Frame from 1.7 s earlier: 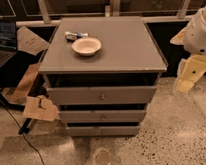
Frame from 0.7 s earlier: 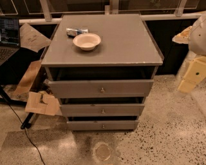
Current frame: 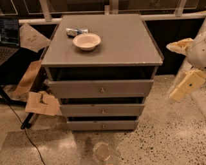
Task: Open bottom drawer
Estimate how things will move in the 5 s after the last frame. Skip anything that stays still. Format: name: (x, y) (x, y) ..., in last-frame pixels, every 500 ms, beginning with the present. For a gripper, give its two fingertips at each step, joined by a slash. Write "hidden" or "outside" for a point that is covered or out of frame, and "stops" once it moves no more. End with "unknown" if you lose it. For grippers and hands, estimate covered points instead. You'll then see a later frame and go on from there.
robot gripper: (167, 46)/(170, 101) (151, 54)/(151, 105) (146, 57)/(145, 106) (145, 67)/(141, 116) (145, 77)/(139, 124) (145, 87)/(138, 131) (141, 94)/(137, 133) (140, 96)/(136, 134) (140, 101)/(135, 137) (141, 106)/(133, 141) (139, 110)/(132, 143)

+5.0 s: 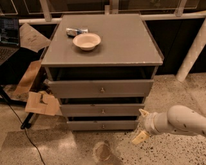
robot gripper: (139, 110)/(132, 143) (136, 112)/(131, 143) (134, 117)/(130, 140) (131, 122)/(129, 135) (129, 128)/(129, 130) (130, 126)/(130, 127) (129, 124)/(130, 126) (128, 123)/(129, 125) stops

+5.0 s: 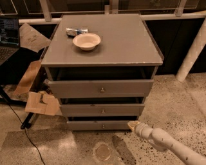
robot gripper: (128, 123)/(128, 124) (128, 121)/(128, 123) (127, 120)/(127, 122) (126, 120)/(126, 122) (127, 120)/(127, 121) (127, 119)/(126, 120) stops

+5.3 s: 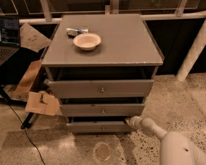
grey drawer with metal knob: (103, 125) (103, 125) (103, 127) (103, 127) (103, 127) (103, 128) (103, 128) (102, 129) (102, 129) (102, 131) (103, 133)
robot gripper: (126, 119)/(125, 120) (127, 120)/(127, 122) (129, 125)/(129, 127) (128, 124)/(128, 125) (127, 124)/(127, 125) (127, 124)/(127, 125) (127, 124)/(127, 126) (127, 126)/(127, 127) (127, 127)/(127, 129) (129, 130)/(129, 131) (131, 134)/(131, 136)

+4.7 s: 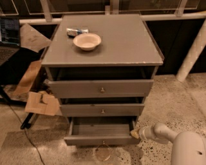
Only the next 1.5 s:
robot gripper: (131, 132)/(131, 133) (131, 136)/(131, 137) stops

